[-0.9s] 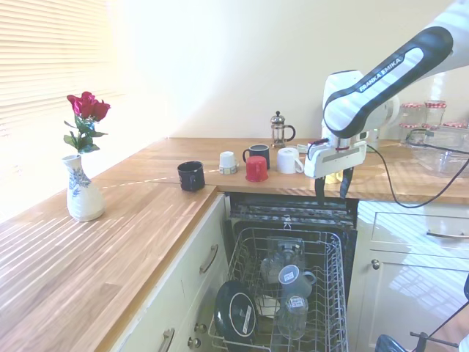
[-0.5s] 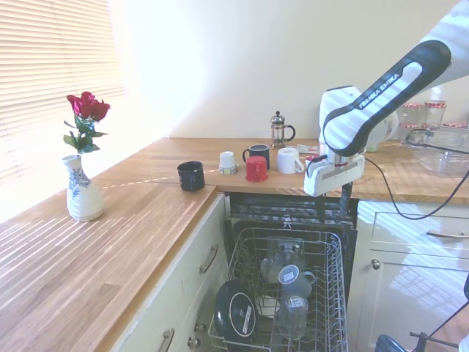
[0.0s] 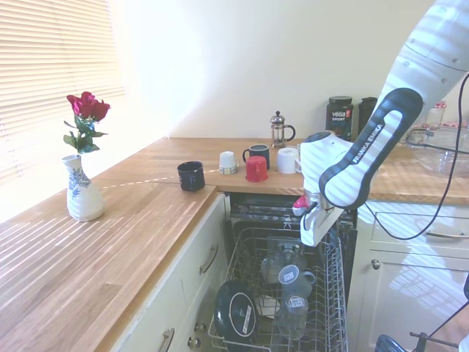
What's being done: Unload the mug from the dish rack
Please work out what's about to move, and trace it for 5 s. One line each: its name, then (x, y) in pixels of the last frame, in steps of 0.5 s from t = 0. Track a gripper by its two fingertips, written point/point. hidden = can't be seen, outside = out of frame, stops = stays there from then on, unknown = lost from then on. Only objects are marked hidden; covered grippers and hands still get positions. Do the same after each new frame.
blue mug: (296, 282) (296, 282) (296, 282) (296, 282) (296, 282) (296, 282) (296, 283) (294, 282) (288, 265) (281, 237) (274, 209)
robot gripper: (322, 264)/(336, 246) (305, 277)/(314, 257) (303, 285)/(310, 263) (301, 290)/(308, 268) (301, 295)/(307, 273) (301, 297)/(307, 276) (302, 295)/(306, 280) (300, 292)/(304, 281) (296, 275)/(300, 264) (292, 247)/(295, 236) (287, 220)/(291, 209)

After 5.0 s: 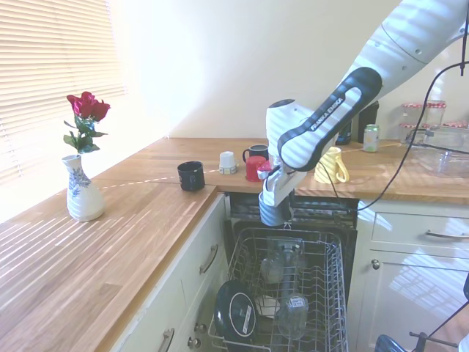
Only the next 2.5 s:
blue mug: (274, 209) (285, 191) (297, 172) stops
robot gripper: (287, 220)/(291, 209) (297, 202)/(301, 192) (306, 183)/(311, 175) (305, 182)/(310, 174) (305, 180)/(313, 173) (307, 178)/(319, 173)

